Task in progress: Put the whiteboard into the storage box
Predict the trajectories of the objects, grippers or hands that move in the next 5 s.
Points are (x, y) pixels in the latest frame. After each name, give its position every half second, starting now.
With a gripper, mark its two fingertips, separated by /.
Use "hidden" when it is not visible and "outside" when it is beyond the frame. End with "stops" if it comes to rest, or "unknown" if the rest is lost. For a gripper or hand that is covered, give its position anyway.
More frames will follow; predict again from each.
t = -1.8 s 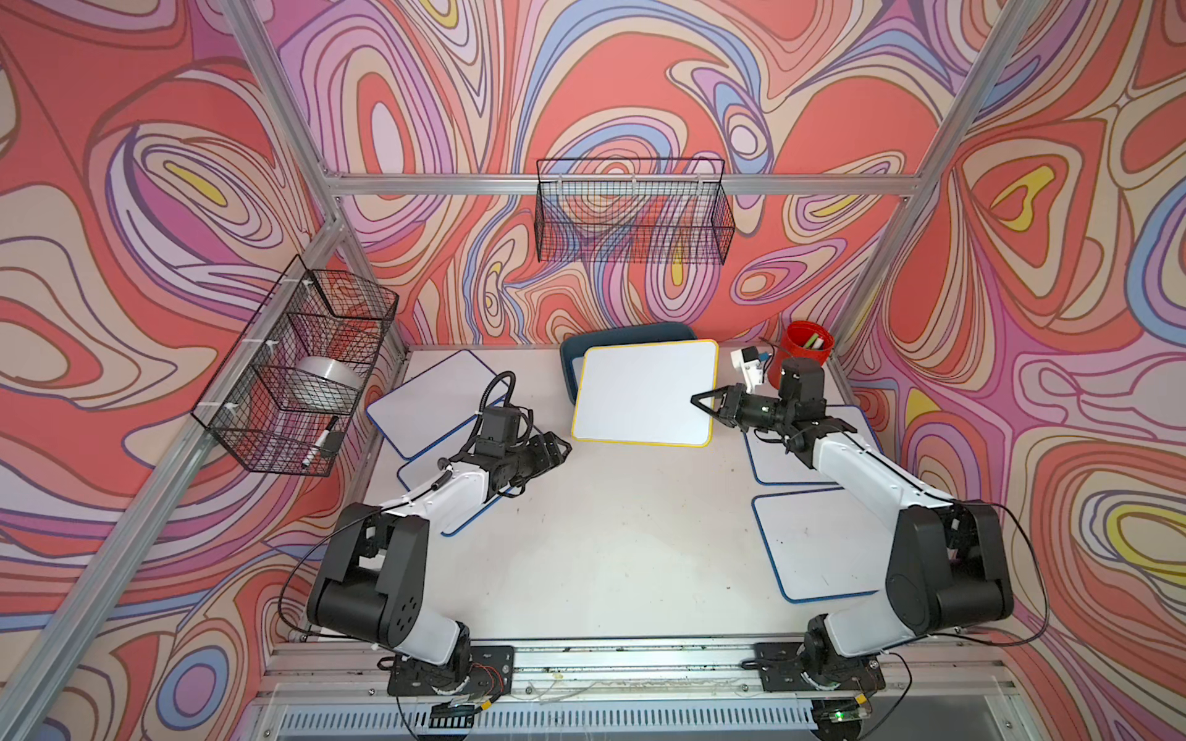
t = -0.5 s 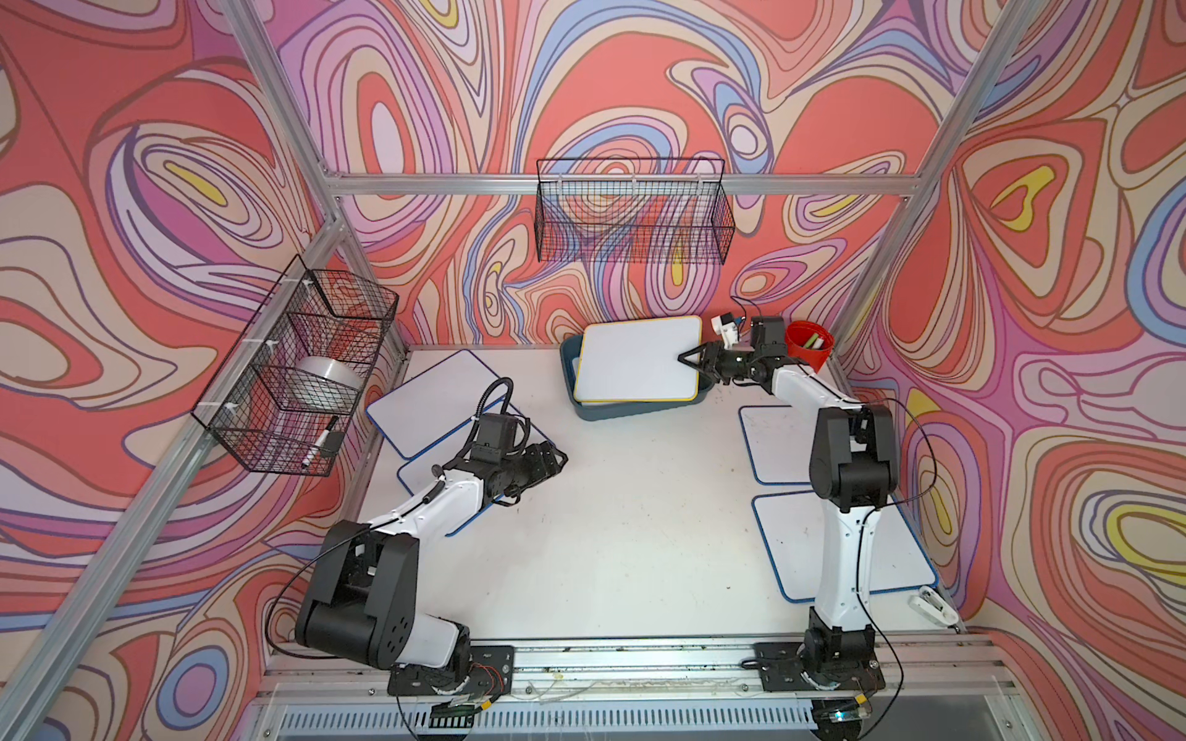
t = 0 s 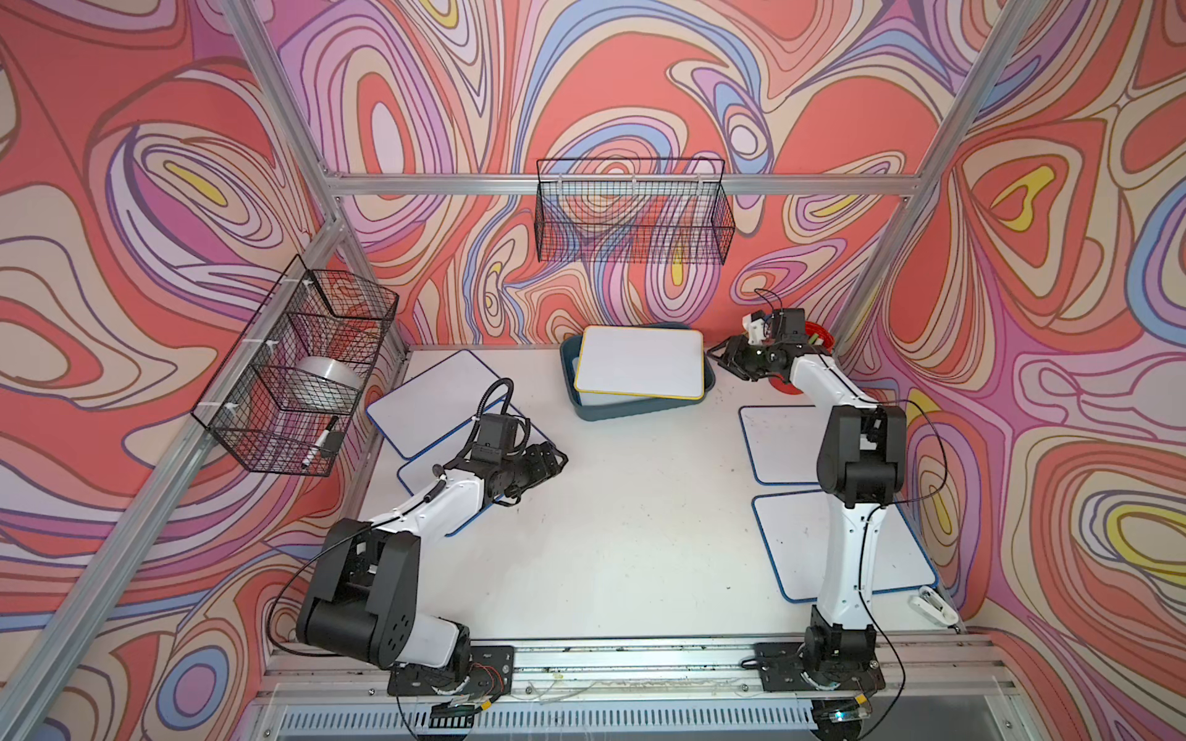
yellow-framed whiteboard: (641, 363) (641, 363) (635, 363) (625, 364) (618, 372) (622, 373) (625, 374) (630, 378) (640, 383) (649, 388) (655, 390)
teal storage box: (636, 371) (636, 371) (636, 371) (636, 371) (636, 371) (636, 371) (639, 374) (646, 379) (658, 387) (667, 393) (669, 395)
robot's left gripper: (536, 476)/(563, 461) (541, 475)/(567, 460) (551, 474)/(577, 460) (551, 474)/(578, 460) (551, 472)/(578, 458) (551, 440)/(579, 427) (558, 418)/(586, 405) (559, 391)/(582, 380) (576, 390)/(597, 381) (592, 392)/(615, 386) (606, 393)/(631, 389)
robot's right gripper: (709, 353)/(720, 362) (706, 391)/(715, 399) (691, 387)/(697, 393) (688, 371)/(693, 375) (688, 366)/(688, 366) (691, 381)/(692, 381) (668, 397)/(669, 397) (660, 411)/(661, 411) (663, 415)/(664, 416) stops

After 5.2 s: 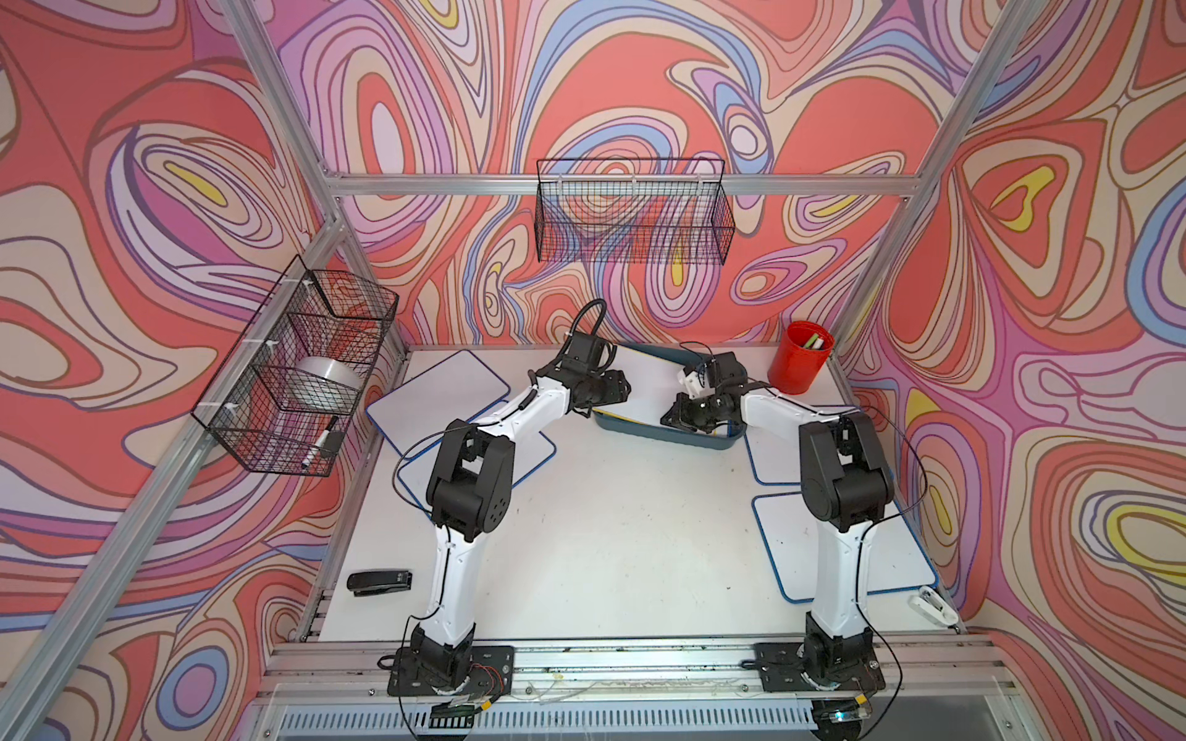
robot's left gripper: (604, 393)/(628, 389) (623, 400)/(646, 396) (631, 399)/(655, 396) (594, 366)/(621, 363) (595, 384)/(611, 381) (595, 382)/(612, 379) (602, 384)/(616, 382) (609, 388)/(619, 387) (597, 383)/(612, 382) stops
robot's right gripper: (662, 421)/(663, 422) (662, 421)/(663, 421) (662, 416)/(667, 418) (679, 398)/(687, 399) (689, 401)/(698, 403) (691, 407)/(700, 409) (697, 416)/(706, 418) (697, 416)/(706, 418) (704, 422)/(714, 424) (728, 408)/(739, 410) (743, 417)/(753, 421)

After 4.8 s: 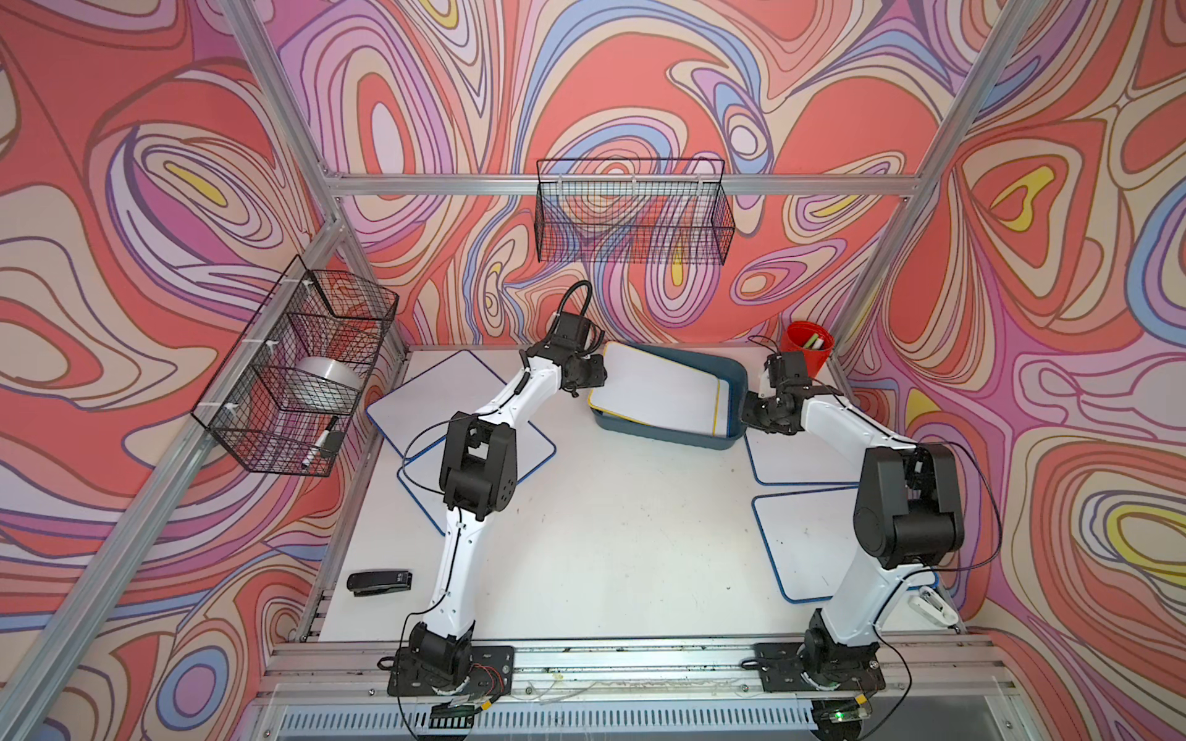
blue-framed whiteboard: (476, 465) (476, 465) (476, 465) (476, 465) (476, 465) (476, 465) (476, 467) (492, 467) (534, 479) (574, 497) (576, 498)
robot's left gripper: (588, 376)/(604, 375) (590, 380)/(604, 379) (597, 382)/(604, 381) (608, 393)/(617, 392) (586, 395)/(599, 394) (548, 431)/(561, 428) (541, 445)/(554, 442) (563, 452)/(576, 450) (609, 483)/(622, 483) (648, 526)/(663, 528) (570, 470)/(587, 467)
robot's right gripper: (742, 415)/(753, 418) (737, 425)/(744, 427) (736, 425)/(742, 427) (735, 425)/(741, 427) (734, 423)/(742, 426) (737, 409)/(747, 412) (736, 413)/(746, 416) (736, 415)/(746, 418) (721, 425)/(731, 428) (715, 450)/(724, 453) (675, 474)/(684, 475)

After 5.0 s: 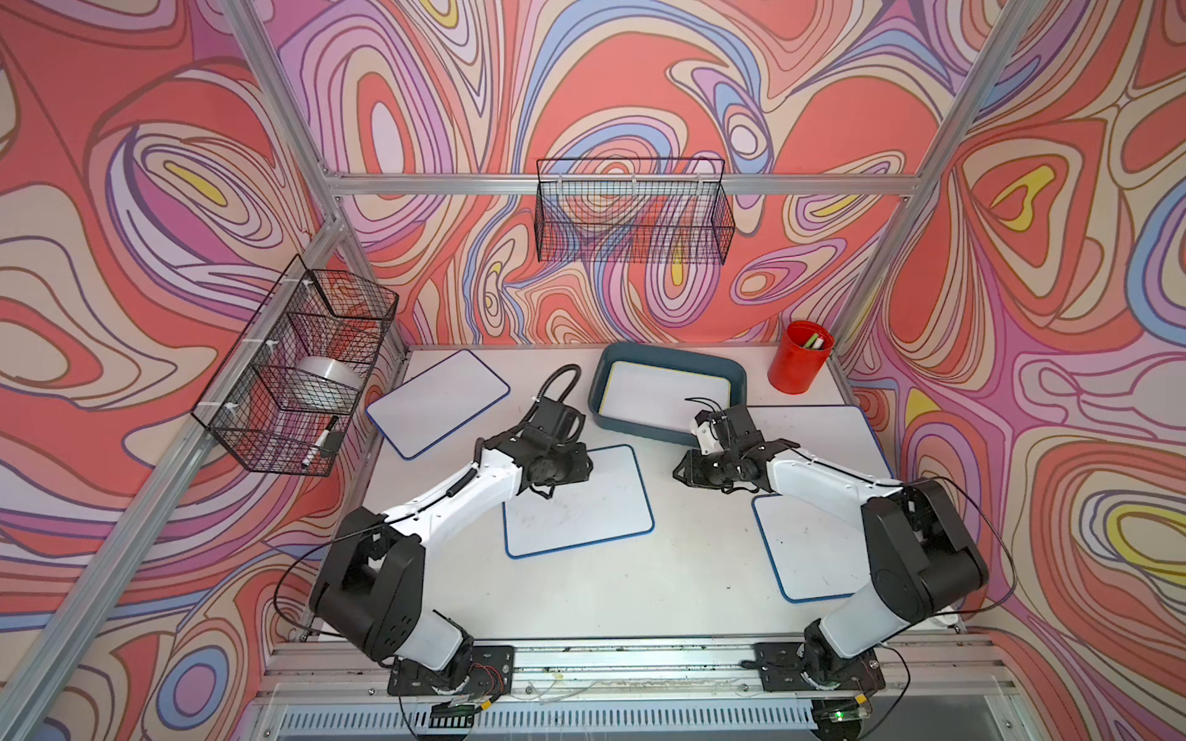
robot's left gripper: (570, 470)/(587, 467) (500, 504)/(516, 494) (506, 508)/(521, 498) (504, 506)/(519, 496) (503, 505)/(517, 496) (500, 503)/(515, 494) (501, 501)/(516, 492) (514, 499)/(527, 490) (515, 505)/(529, 496) (520, 510)/(535, 501) (524, 504)/(538, 495)
robot's right gripper: (675, 474)/(684, 475) (650, 483)/(659, 484) (637, 478)/(645, 479) (631, 471)/(639, 473) (628, 471)/(637, 474) (627, 472)/(635, 476) (622, 459)/(629, 464) (610, 468)/(616, 472) (618, 481)/(625, 485) (622, 477)/(627, 479) (622, 471)/(632, 473)

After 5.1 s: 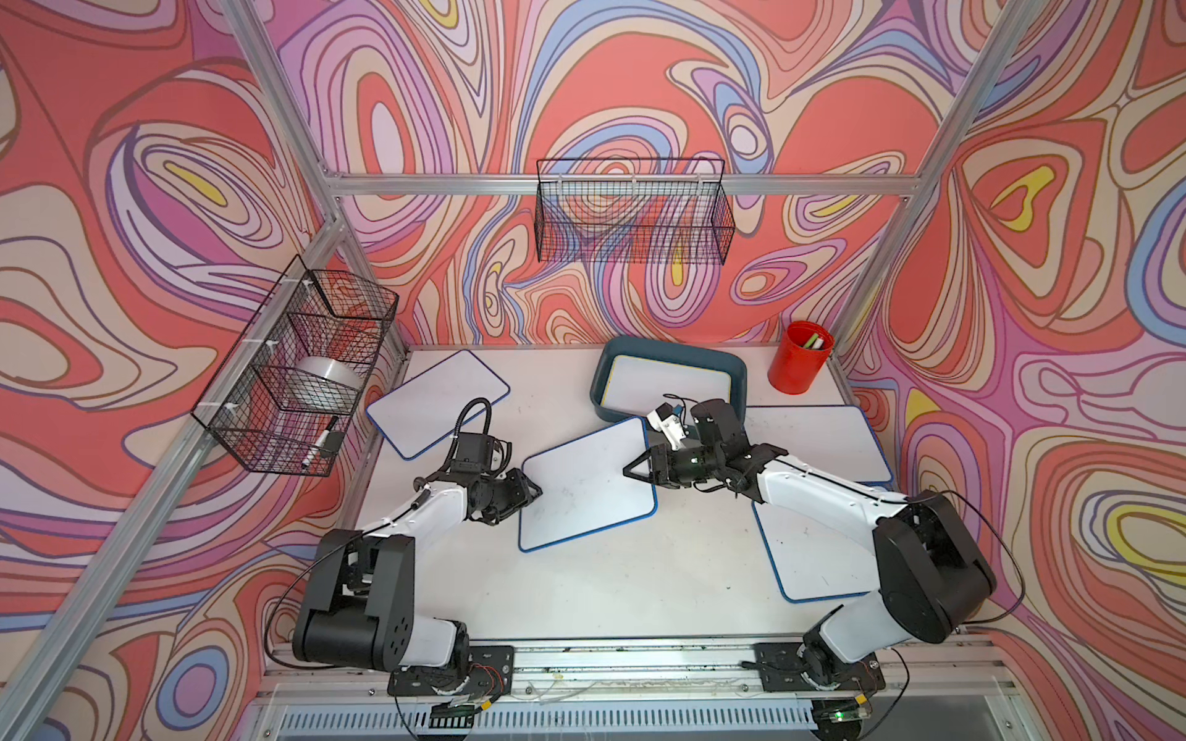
blue-framed whiteboard: (587, 484) (585, 482) (606, 461) (620, 431) (630, 391) (660, 367) (663, 373) (665, 380) stops
robot's left gripper: (524, 502)/(538, 494) (522, 499)/(537, 490) (514, 483)/(527, 474) (512, 480)/(526, 471) (511, 480)/(525, 471) (514, 473)/(527, 464) (514, 469)/(528, 460) (515, 468)/(528, 459) (513, 458)/(527, 449) (504, 441)/(519, 433) (492, 430)/(508, 422)
robot's right gripper: (624, 471)/(633, 474) (631, 475)/(632, 476) (652, 455)/(653, 455) (666, 434)/(667, 435) (685, 393)/(686, 394) (706, 371)/(707, 372) (712, 374)/(713, 375) (706, 380)/(710, 385) (725, 389)/(733, 395) (738, 375)/(747, 380) (708, 399)/(717, 403)

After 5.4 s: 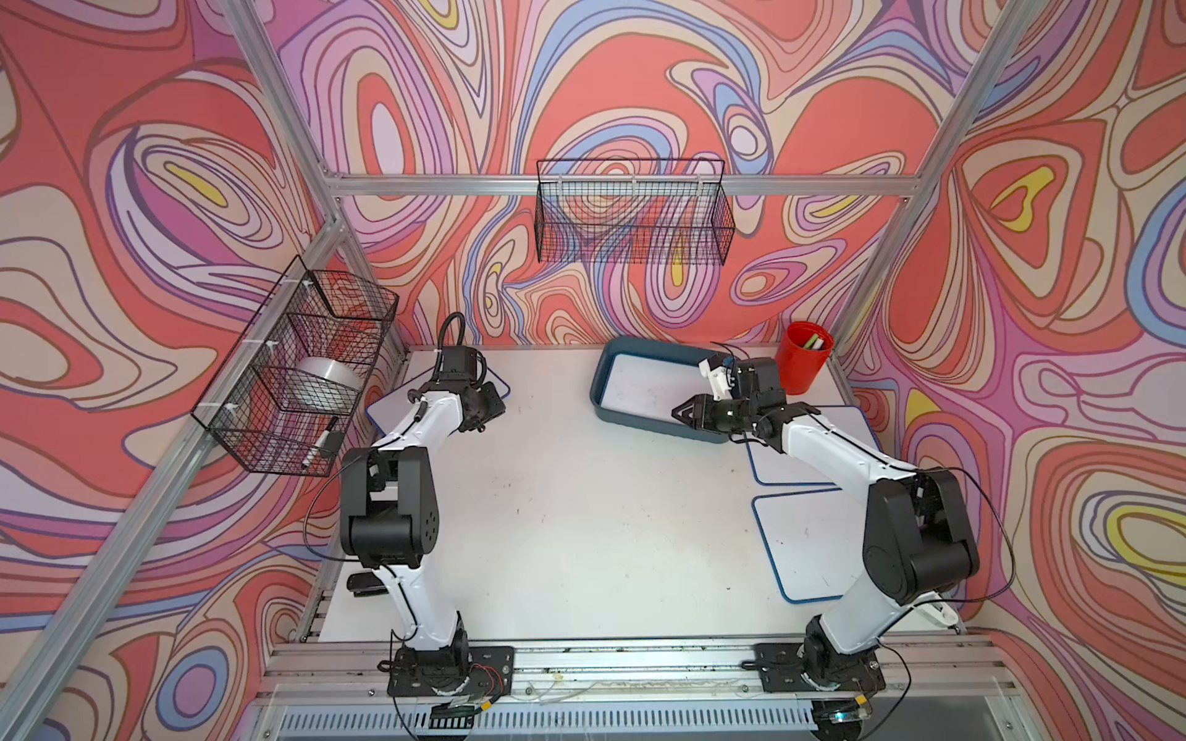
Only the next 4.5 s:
blue-framed whiteboard: (437, 402) (437, 402) (437, 402) (437, 402) (441, 408) (471, 430) (513, 465) (545, 495) stops
robot's left gripper: (483, 413)/(498, 405) (482, 409)/(496, 401) (481, 402)/(494, 394) (482, 404)/(496, 394) (484, 414)/(498, 404) (519, 440)/(534, 432) (564, 487)/(583, 481) (613, 525)/(633, 525) (552, 479)/(572, 474) (474, 509)/(492, 495)
robot's right gripper: (673, 412)/(682, 414) (669, 421)/(678, 422) (669, 422)/(678, 424) (671, 428)/(680, 430) (672, 429)/(682, 431) (673, 429)/(683, 430) (672, 429)/(681, 431) (668, 436)/(677, 439) (640, 462)/(649, 464) (624, 478)/(633, 480)

